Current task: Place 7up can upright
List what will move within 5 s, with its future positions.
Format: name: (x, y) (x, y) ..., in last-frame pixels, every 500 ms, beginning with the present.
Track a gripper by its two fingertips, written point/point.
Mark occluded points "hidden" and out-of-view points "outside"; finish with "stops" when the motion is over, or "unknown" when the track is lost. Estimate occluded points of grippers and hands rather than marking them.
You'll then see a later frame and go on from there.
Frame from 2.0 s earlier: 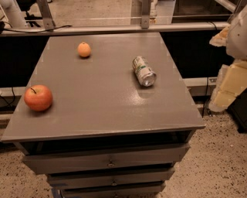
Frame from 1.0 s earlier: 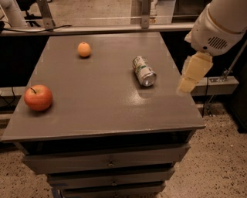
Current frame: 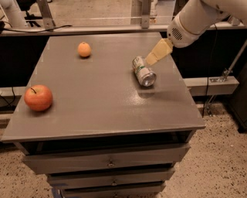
7up can: (144, 71) (144, 71) (144, 71) (145, 71) (145, 69) (146, 68) (144, 60) (143, 49) (142, 41) (138, 40) (137, 38)
robot gripper with yellow fingers: (147, 64)/(169, 40) (138, 64)/(167, 46) (129, 65)/(166, 51) (125, 65)/(163, 55) (129, 65)/(158, 55) (132, 64)/(153, 55) (131, 58)/(147, 50) (129, 44)/(143, 37) (129, 32)/(137, 24) (126, 30)/(134, 19) (125, 28)/(134, 17)

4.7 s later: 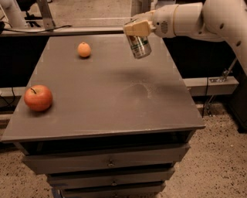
7up can: (137, 39) (137, 38) (141, 34) (145, 31) (147, 38) (143, 45) (143, 52) (145, 57) (146, 59) stops
robot gripper with yellow fingers: (125, 29)/(134, 18) (126, 28)/(134, 16) (129, 25)/(138, 11) (134, 24)/(142, 7) (137, 32)/(144, 14) (135, 40)/(143, 23) (136, 46)/(144, 31) (138, 51)/(145, 37) (140, 53)/(147, 39) (142, 53)/(151, 39) (141, 61)/(159, 37)

